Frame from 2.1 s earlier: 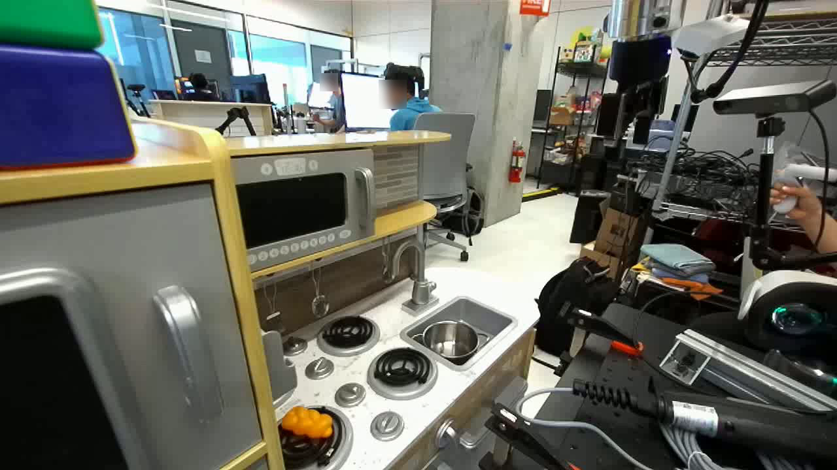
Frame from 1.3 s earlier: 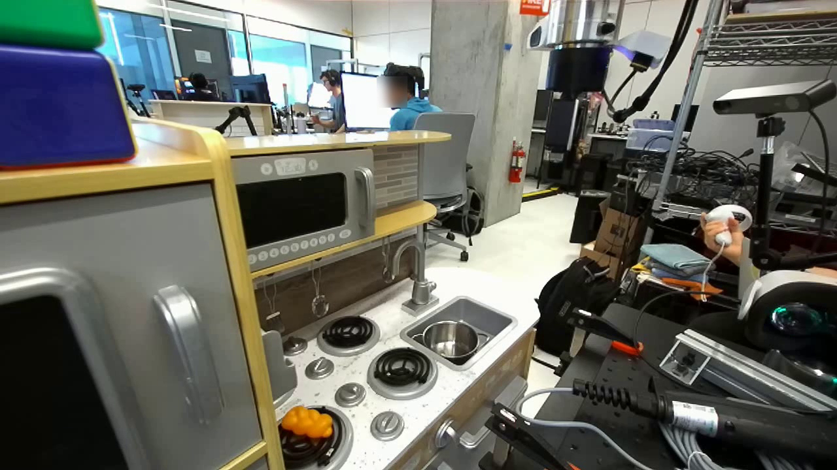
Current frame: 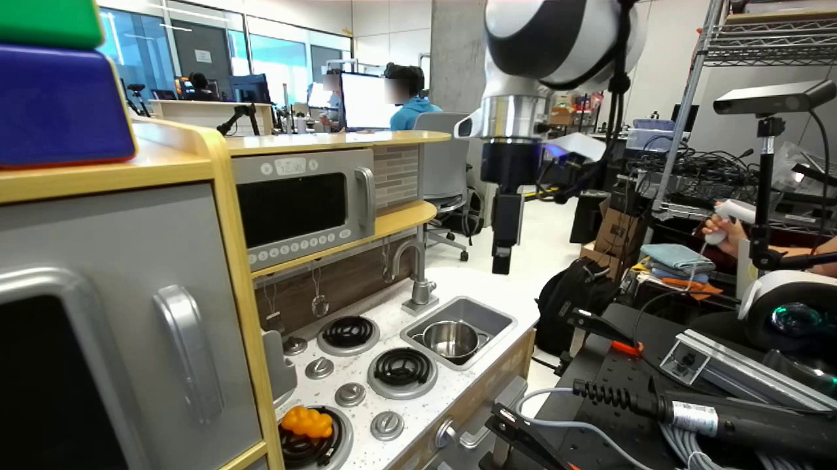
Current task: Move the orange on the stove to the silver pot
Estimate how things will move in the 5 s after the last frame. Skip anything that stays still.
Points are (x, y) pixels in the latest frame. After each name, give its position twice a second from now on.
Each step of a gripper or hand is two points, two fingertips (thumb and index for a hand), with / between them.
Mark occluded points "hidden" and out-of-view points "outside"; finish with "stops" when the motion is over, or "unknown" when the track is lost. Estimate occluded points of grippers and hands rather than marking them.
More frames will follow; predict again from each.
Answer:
human hand: (726, 218)/(710, 219) (684, 252)/(667, 251) (698, 254)/(681, 254) (717, 253)/(699, 255) (740, 244)/(722, 248) (784, 203)/(766, 204) (760, 221)/(742, 216) (747, 230)/(728, 232) (745, 235)/(727, 238) (763, 232)/(745, 235) (787, 228)/(769, 231)
gripper: (501, 255)/(503, 271) (400, 290)/(377, 303) (380, 308)/(353, 324) (388, 329)/(364, 353) (375, 342)/(350, 372) (366, 358)/(340, 390) (375, 355)/(347, 385) (343, 371)/(310, 406) (317, 392)/(281, 434) (315, 390)/(281, 428) (318, 387)/(278, 427)

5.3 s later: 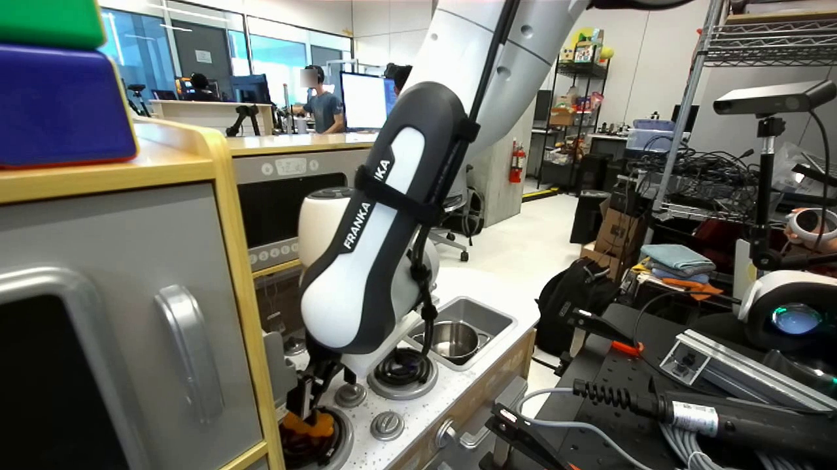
orange toy food: (307, 422) (327, 406) (314, 383) (315, 383) (315, 383) (316, 382) (318, 380) (329, 367) (388, 329) (426, 315) (453, 311)
human hand: (803, 225)/(786, 228) (797, 221)/(778, 226) (791, 223)/(771, 229) (785, 225)/(766, 232) (737, 237)/(719, 242) (729, 245)/(711, 250) (734, 238)/(717, 244) (792, 206)/(774, 213) outside outside (777, 248)/(761, 253)
gripper: (346, 382)/(310, 419) (368, 377)/(335, 412) (405, 334)/(380, 359) (408, 326)/(385, 348) (390, 340)/(365, 366) (351, 365)/(320, 395) (339, 373)/(316, 395) (331, 381)/(326, 386) (396, 345)/(394, 347) (447, 326)/(445, 327) (468, 327)/(465, 329)

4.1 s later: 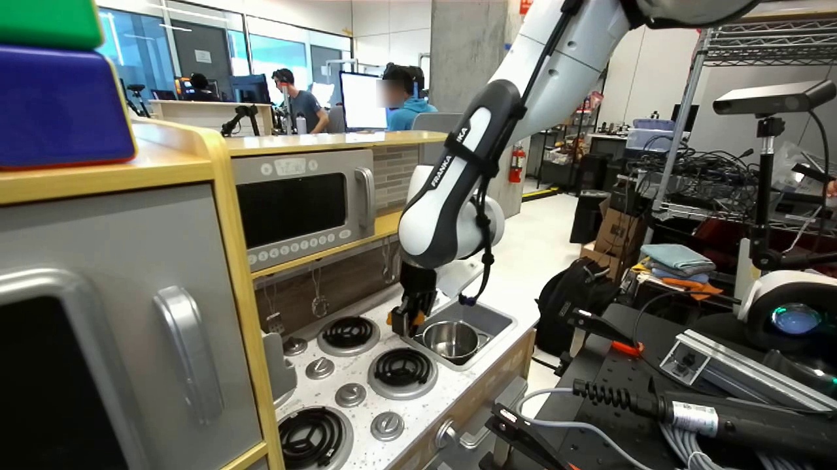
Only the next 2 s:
orange toy food: (407, 317) (433, 314) (456, 312) (451, 319) (453, 340)
human hand: outside outside (777, 248)/(762, 253) (781, 244)/(766, 249) (809, 209)/(793, 215)
gripper: (411, 336)/(409, 338) (458, 326)/(456, 328) (466, 330)/(463, 332) (464, 335)/(461, 338) (466, 329)/(452, 343)

